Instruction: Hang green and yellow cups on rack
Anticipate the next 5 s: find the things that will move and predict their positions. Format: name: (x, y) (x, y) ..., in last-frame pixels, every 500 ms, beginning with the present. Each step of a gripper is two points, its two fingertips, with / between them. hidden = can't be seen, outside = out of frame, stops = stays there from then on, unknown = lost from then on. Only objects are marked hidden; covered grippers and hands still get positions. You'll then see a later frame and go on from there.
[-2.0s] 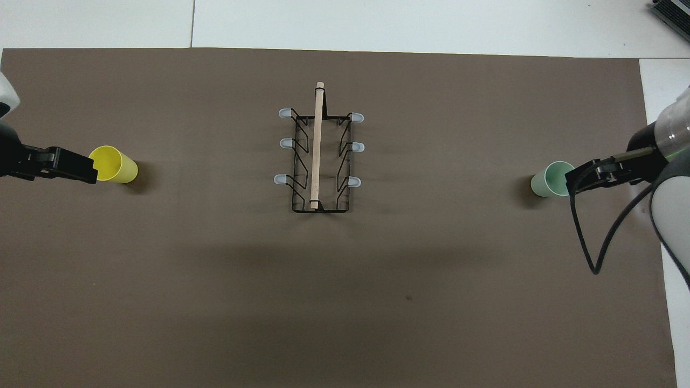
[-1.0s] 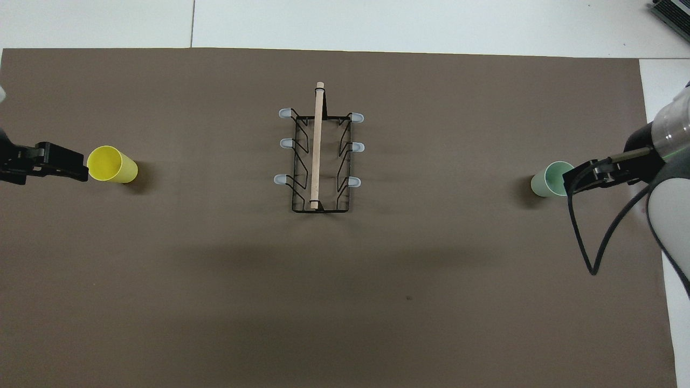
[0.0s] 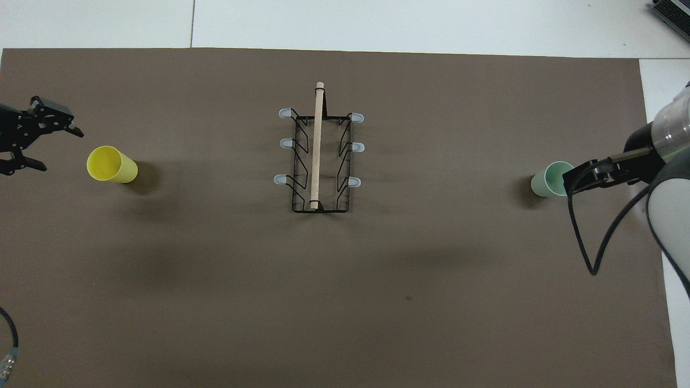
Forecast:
yellow cup: (112, 165) (112, 165) (112, 165) (112, 165) (112, 165) (117, 162) (116, 154) (106, 138) (95, 117) (107, 114) (145, 125)
robot's left gripper: (76, 134)/(42, 165) (80, 119)/(64, 157) (94, 141)/(88, 177) (106, 153)/(108, 189) (109, 153)/(118, 187) (121, 147)/(132, 181) (125, 143)/(132, 169) (111, 120)/(121, 148) (96, 100)/(107, 129) (113, 98)/(119, 130) (147, 111)/(138, 141)
robot's right gripper: (627, 179)/(571, 188) (628, 179)/(571, 188) (637, 180)/(579, 192) (638, 196)/(586, 218) (631, 184)/(593, 220) (591, 164)/(584, 208) (582, 158)/(589, 200) (548, 157)/(560, 196) (538, 162)/(546, 200) (530, 168)/(537, 205) (530, 170)/(541, 206)

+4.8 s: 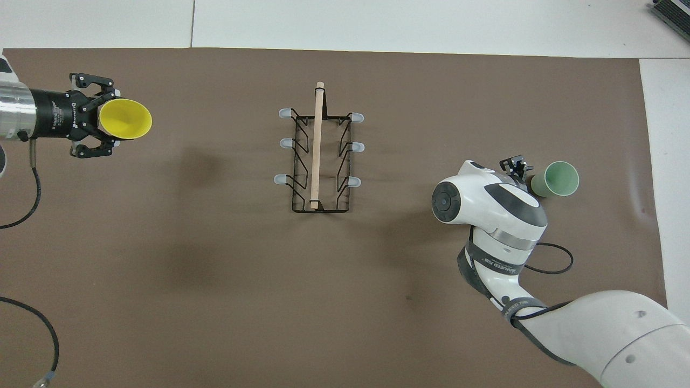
yellow cup: (123, 119) (168, 132) (214, 144) (247, 156) (256, 169) (270, 175) (281, 181) stops
green cup: (554, 179) (554, 179) (554, 179) (556, 179) (563, 179) (568, 181) (570, 179) (578, 166) (584, 159) (543, 155) (501, 153)
robot's left gripper: (130, 103)/(129, 135) (170, 119)/(155, 147) (212, 116)/(194, 141) (253, 144)/(231, 166) (273, 157)/(249, 178) (293, 160)/(259, 187) (296, 159)/(259, 184) (259, 147)/(216, 163) (217, 148)/(171, 154) (152, 171)/(105, 168) (113, 175)/(63, 170)
robot's right gripper: (530, 169)/(539, 205) (531, 170)/(544, 205) (537, 166)/(552, 200) (548, 164)/(563, 199) (553, 167)/(567, 197) (557, 170)/(567, 194) (562, 162)/(569, 187) (568, 152)/(569, 178) (577, 141)/(571, 169) (544, 139)/(534, 167) (506, 140)/(488, 167)

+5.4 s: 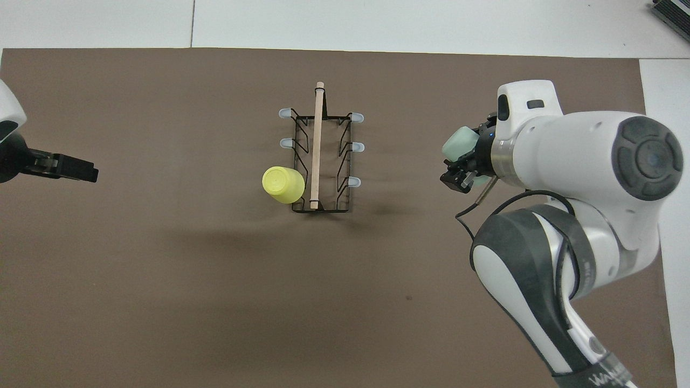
green cup: (467, 152) (455, 156) (485, 161) (523, 167) (565, 176) (540, 182) (444, 179) (392, 182) (376, 177) (355, 176) (347, 177)
robot's right gripper: (472, 136)/(451, 162) (451, 144)/(435, 174) (470, 149)/(461, 181) (500, 148)/(495, 183) (563, 159)/(561, 196) (506, 157)/(499, 192) (433, 152)/(419, 182) (389, 159)/(372, 186) (369, 157)/(350, 182) (356, 153)/(336, 176) (346, 156)/(328, 178)

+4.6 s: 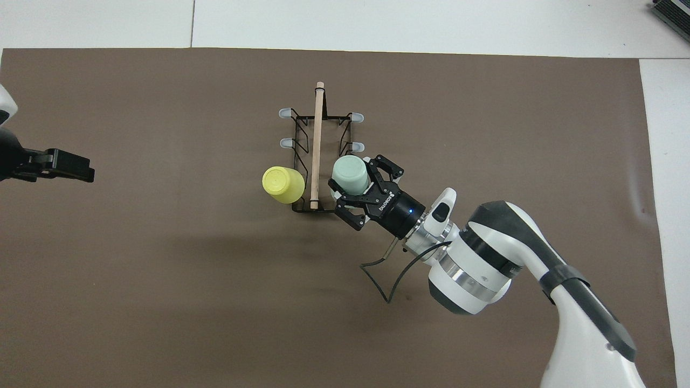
robot's right gripper: (348, 157)/(329, 179) (344, 158)/(326, 181) (343, 165)/(326, 187) (350, 160)/(325, 192) (369, 145)/(340, 178) (391, 130)/(365, 172) (469, 130)/(459, 175) (498, 163)/(501, 206) (538, 166)/(527, 205) (541, 167)/(514, 193) (547, 178)/(504, 187)

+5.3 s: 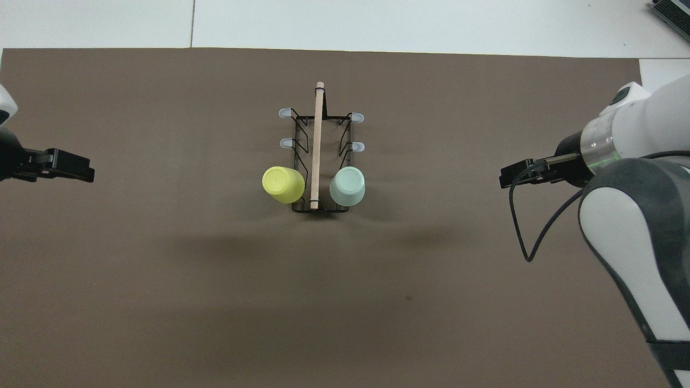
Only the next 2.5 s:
robot's left gripper: (87, 175)/(34, 175) (87, 175)/(34, 175) (87, 175)/(34, 175) (90, 174)/(36, 174) (74, 167)/(18, 168) (61, 173)/(3, 173)
robot's right gripper: (552, 177)/(506, 181) (570, 175)/(524, 177) (582, 172)/(535, 172) (583, 170)/(533, 169) (589, 173)/(539, 167) (589, 173)/(539, 167)

